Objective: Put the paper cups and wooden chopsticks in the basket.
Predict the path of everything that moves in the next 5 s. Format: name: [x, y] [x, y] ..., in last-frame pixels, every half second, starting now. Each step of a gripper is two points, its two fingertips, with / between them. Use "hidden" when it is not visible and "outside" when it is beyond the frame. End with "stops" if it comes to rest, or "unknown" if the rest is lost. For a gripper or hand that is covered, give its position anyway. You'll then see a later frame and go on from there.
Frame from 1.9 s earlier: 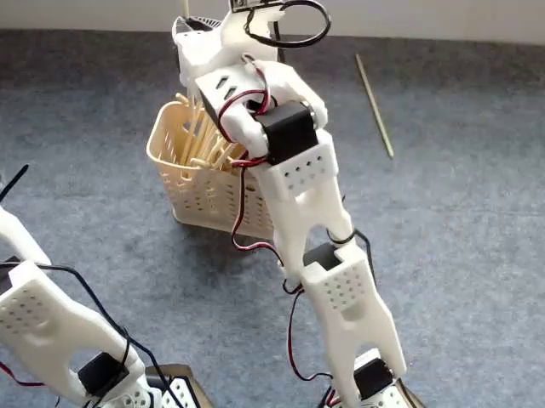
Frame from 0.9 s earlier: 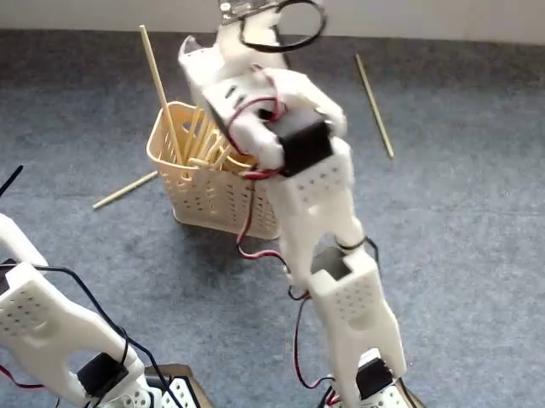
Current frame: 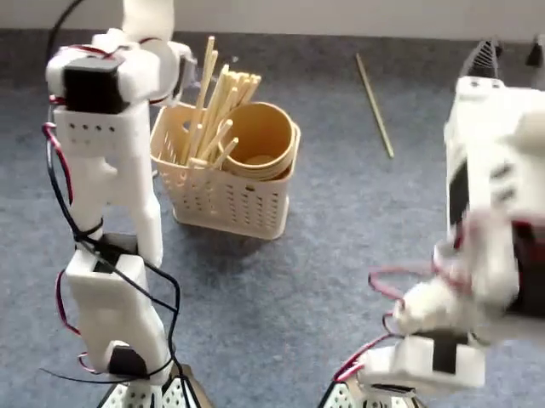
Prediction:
wooden chopstick: [375, 105] [375, 105] [375, 105] [375, 105] [375, 105] [373, 105] [383, 65] hidden hidden [107, 0] [152, 14]
left gripper: [153, 71]/[192, 78] [36, 95]/[77, 100] [21, 119]/[60, 126] [10, 131]/[47, 139] [3, 136]/[21, 141] outside outside outside outside outside outside
right gripper: [492, 39]/[540, 39] [427, 92]/[460, 94] [391, 122]/[417, 123] [379, 138]/[402, 138] [379, 146]/[400, 146] [382, 150]/[393, 150] [386, 113]/[393, 113] [342, 55]/[352, 55] [267, 0]/[283, 0] [126, 62]/[138, 57] [163, 71]/[173, 68]

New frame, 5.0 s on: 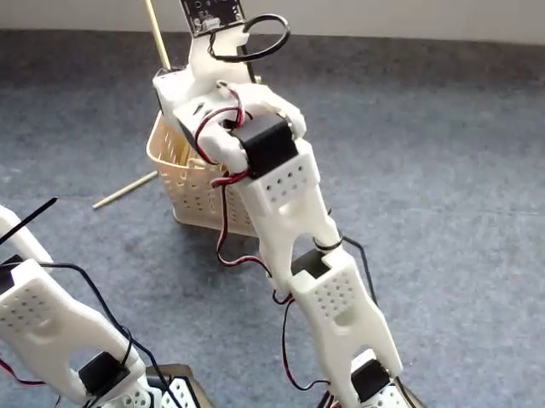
wooden chopstick: [152, 14] [226, 9] [461, 37] [350, 11] [310, 32] [317, 85] [205, 71] [146, 51] [149, 62] [162, 79] [175, 97]
right gripper: [163, 71]/[173, 68] [218, 52]/[232, 46] [422, 149]/[444, 137] [335, 55]/[350, 50] [305, 69]/[317, 66] [313, 155]/[324, 153] [223, 138]/[233, 133] [165, 109]/[176, 104] [164, 106]/[174, 100] [173, 108]/[184, 101] [182, 110]/[193, 103]

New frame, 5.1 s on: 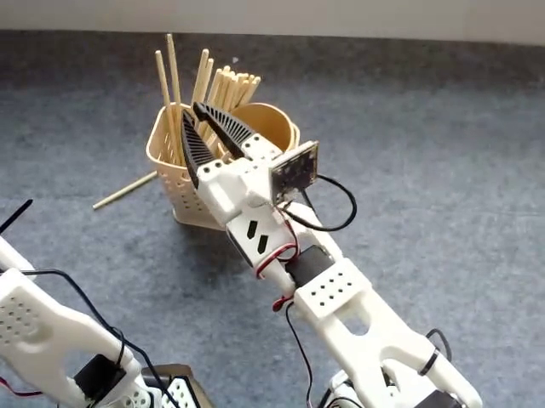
wooden chopstick: [177, 100] [177, 106] [177, 112] [177, 117] [177, 117] [177, 117] [177, 117] [177, 117] [179, 118] stops
wooden chopstick: [139, 184] [139, 184] [139, 184] [139, 184] [135, 176] hidden [155, 13] [177, 43] [196, 81] [203, 111] [207, 129]
left gripper: outside outside outside [106, 190]/[118, 202] [106, 195]/[114, 202] [58, 134]/[65, 138] [98, 65]/[109, 68] [163, 90]/[175, 94] [177, 115]/[195, 120] [182, 109]/[212, 114] [152, 119]/[193, 123]
right gripper: [184, 110]/[195, 103] [238, 166]/[248, 159] [292, 222]/[302, 216] [347, 277]/[355, 272] [347, 283]/[355, 278] [347, 286]/[355, 280] [347, 286]/[355, 280] [347, 286]/[355, 280] [347, 286]/[355, 280] [347, 286]/[355, 280] [354, 281]/[362, 276]

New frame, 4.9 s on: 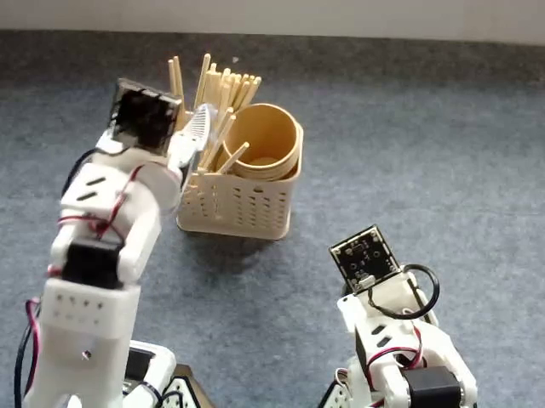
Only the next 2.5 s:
left gripper: [167, 100]/[207, 105] [91, 195]/[139, 196] [141, 211]/[176, 216] [156, 240]/[187, 247] [155, 287]/[181, 298] [155, 287]/[181, 298]
right gripper: [347, 286]/[355, 280] [381, 262]/[390, 259] [399, 259]/[407, 259] [408, 257]/[416, 258] stops

